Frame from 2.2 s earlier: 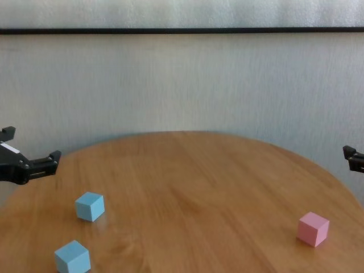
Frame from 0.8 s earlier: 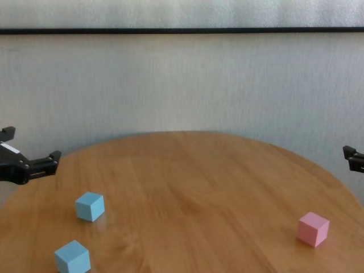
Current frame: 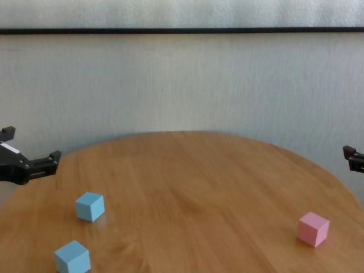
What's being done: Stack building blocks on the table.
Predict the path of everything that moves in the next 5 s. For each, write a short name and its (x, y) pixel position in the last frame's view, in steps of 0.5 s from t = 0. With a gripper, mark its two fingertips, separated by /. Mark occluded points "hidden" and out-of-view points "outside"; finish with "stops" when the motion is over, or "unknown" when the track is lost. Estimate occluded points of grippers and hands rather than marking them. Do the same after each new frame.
robot's left gripper: (14, 130)/(55, 153) (3, 154)/(41, 176) (11, 183)/(41, 201) (43, 209)/(67, 231) (61, 223)/(82, 251) (66, 229)/(89, 256) (66, 231)/(92, 256) (64, 235)/(91, 258) (60, 239)/(88, 260) (61, 239)/(88, 259) (66, 241)/(85, 256)

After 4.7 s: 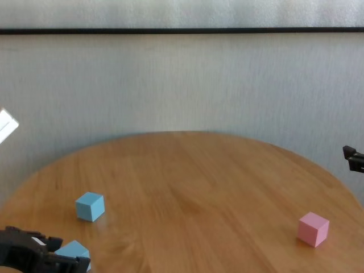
light blue cube: (73, 259) (71, 257) (71, 248) (82, 222) (109, 216) (130, 212) (149, 218) (162, 224) (168, 228) (172, 232) (172, 235)
robot's left gripper: (62, 240)/(87, 258) (68, 242)/(84, 254) (71, 234)/(82, 243) (84, 213)/(94, 223) (108, 202)/(118, 212) (130, 199)/(140, 210) (150, 204)/(160, 214) (165, 213)/(174, 223) (172, 218)/(181, 228) (172, 217)/(182, 228) (170, 214)/(185, 231)

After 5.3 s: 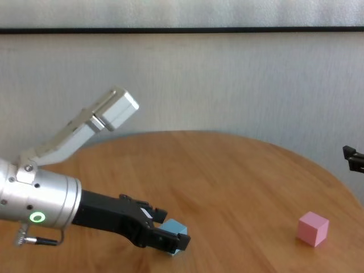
robot's left gripper: (163, 205)/(183, 226) (121, 151)/(149, 166) (60, 109)/(96, 114) (58, 108)/(94, 113) (62, 111)/(98, 116) stops
robot's right gripper: (342, 149)/outside (342, 149)/outside (342, 150)/outside (338, 171)/outside (329, 202)/outside (313, 211)/(350, 195) (303, 227)/(338, 208) (295, 230)/(329, 209) (291, 227)/(323, 207) (287, 221)/(319, 203) (288, 228)/(320, 210)

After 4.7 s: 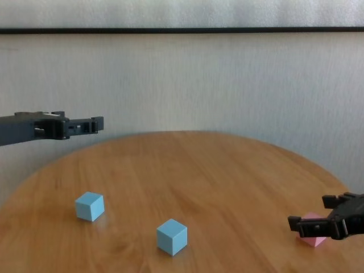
pink cube: (313, 229) (313, 229) (313, 229) (313, 229) (314, 228) (305, 219) (267, 199) (219, 192) (192, 201) (179, 208) (176, 212)
robot's right gripper: (287, 223)/(319, 205) (289, 232)/(321, 214) (289, 236)/(321, 217) (291, 234)/(318, 218) (296, 231)/(313, 221) (292, 222)/(304, 214) (253, 201)/(265, 193) (199, 196)/(212, 187) (170, 205)/(183, 196) (163, 211)/(176, 202) (162, 215)/(174, 206)

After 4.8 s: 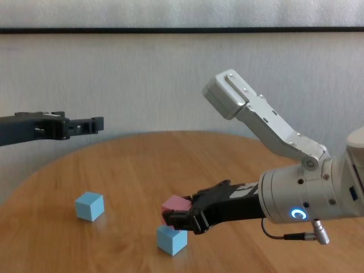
pink cube: (176, 212) (175, 213) (173, 214) (171, 216) stops
robot's left gripper: (64, 112)/(99, 118) (64, 112)/(99, 118) (64, 112)/(99, 118) (64, 112)/(99, 118) (64, 112)/(99, 118) (64, 112)/(99, 118) (64, 112)/(99, 118) (64, 112)/(99, 118) (64, 112)/(99, 118) (66, 115)/(102, 120) (72, 126)/(107, 131)
robot's right gripper: (162, 214)/(174, 204) (161, 216)/(174, 207) (160, 217)/(172, 208) (156, 219)/(168, 210) (154, 220)/(166, 211) (152, 222)/(167, 210) (147, 220)/(171, 201) (150, 185)/(183, 164) (199, 129)/(234, 112) (240, 108)/(277, 91) (238, 109)/(274, 92)

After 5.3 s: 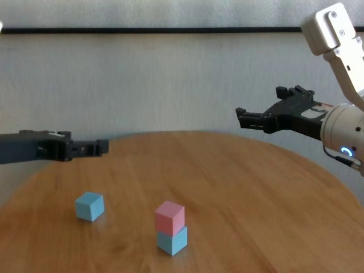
robot's left gripper: (73, 135)/(107, 143) (77, 148)/(110, 160) (73, 159)/(105, 171) (68, 171)/(100, 180) (71, 178)/(103, 187) (73, 182)/(104, 192) (72, 184)/(103, 193) (73, 187)/(104, 195) (74, 189)/(105, 197) stops

